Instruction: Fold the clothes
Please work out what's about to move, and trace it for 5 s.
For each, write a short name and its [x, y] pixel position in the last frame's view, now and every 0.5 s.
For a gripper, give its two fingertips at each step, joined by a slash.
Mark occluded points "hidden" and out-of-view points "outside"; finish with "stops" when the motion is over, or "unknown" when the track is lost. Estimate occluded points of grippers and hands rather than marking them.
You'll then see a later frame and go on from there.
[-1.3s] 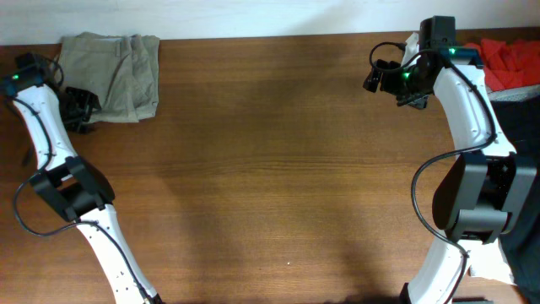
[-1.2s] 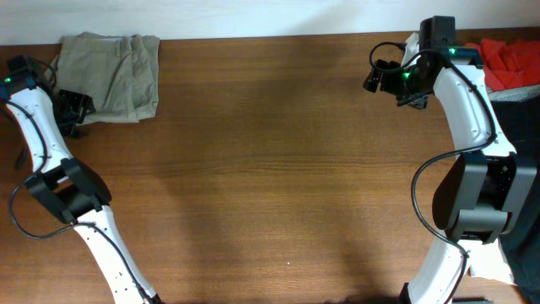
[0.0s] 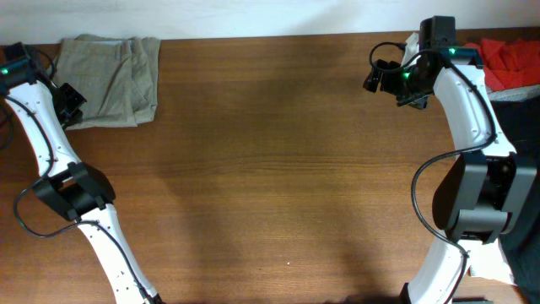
robot's left gripper: [82, 121]/[82, 121] [93, 136]/[93, 136] [69, 90]/[94, 70] [73, 89]/[107, 62] [73, 89]/[107, 62] [74, 88]/[108, 62] [74, 88]/[108, 62] [74, 88]/[108, 62] [74, 88]/[108, 62] [105, 87]/[142, 64] [110, 164]/[153, 145]
robot's right gripper: [365, 85]/[397, 97] [365, 85]/[397, 97] [365, 85]/[397, 97] [332, 102]/[360, 114] [323, 164]/[365, 141] [376, 169]/[423, 161] [371, 187]/[415, 175] [378, 184]/[420, 181] stops

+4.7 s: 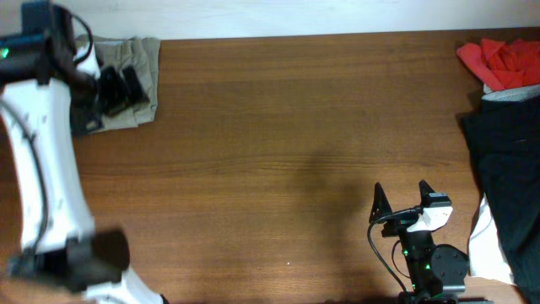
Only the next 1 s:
robot's left gripper: [106, 124]/[149, 99] [126, 186]/[167, 174] [138, 194]/[180, 190]

